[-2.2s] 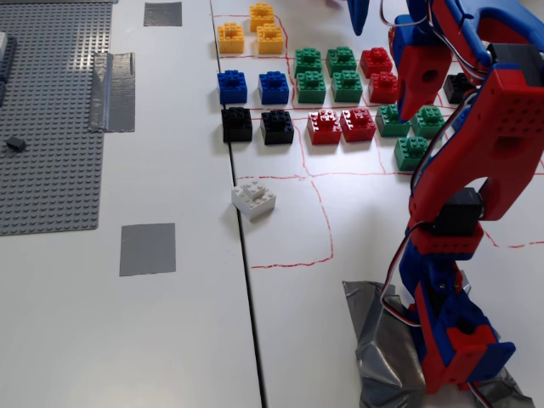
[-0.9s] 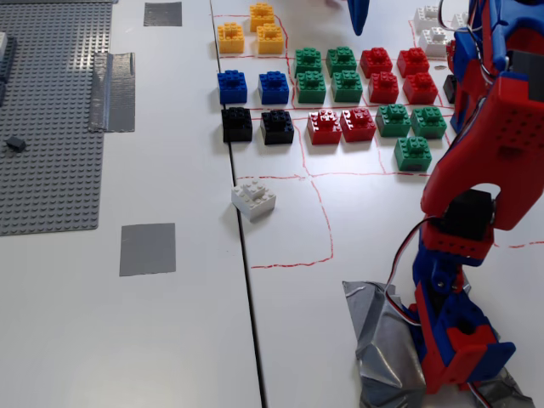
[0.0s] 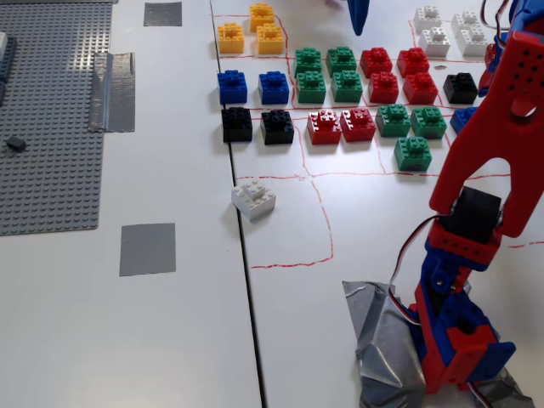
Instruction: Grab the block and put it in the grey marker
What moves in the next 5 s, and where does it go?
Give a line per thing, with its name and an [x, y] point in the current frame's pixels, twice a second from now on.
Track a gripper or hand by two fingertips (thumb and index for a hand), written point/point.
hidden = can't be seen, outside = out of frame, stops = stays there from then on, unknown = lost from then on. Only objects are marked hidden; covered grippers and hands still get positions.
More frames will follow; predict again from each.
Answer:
blue block: [467, 122] [467, 122] [467, 122] [467, 122] [467, 122] hidden hidden [468, 80] [427, 62] [342, 71] [267, 97]
red and blue gripper: [481, 96]/[502, 123] [479, 96]/[501, 123] [474, 102]/[497, 127] [463, 111]/[491, 131] [456, 122]/[488, 134] [463, 124]/[489, 134] [464, 109]/[490, 120] [456, 77]/[481, 90] [413, 57]/[439, 73] [326, 63]/[357, 84] [249, 89]/[283, 113]

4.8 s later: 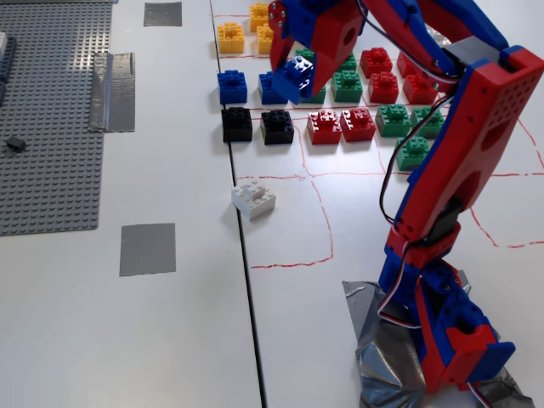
blue block: [293, 78] [229, 125] [180, 176] [170, 196] [160, 216] [150, 236] [151, 243] stops
red and blue gripper: [275, 70]/[309, 94] [208, 117]/[245, 143] [157, 168]/[198, 191] [147, 188]/[188, 211] [137, 208]/[178, 230] [128, 228]/[167, 249] [115, 216]/[178, 248] [155, 175]/[179, 189] [229, 117]/[245, 132] [307, 90]/[316, 106] [382, 83]/[388, 97]
human hand: outside outside outside outside outside outside outside outside [270, 37]/[246, 37] [283, 50]/[257, 54] [280, 46]/[257, 53]

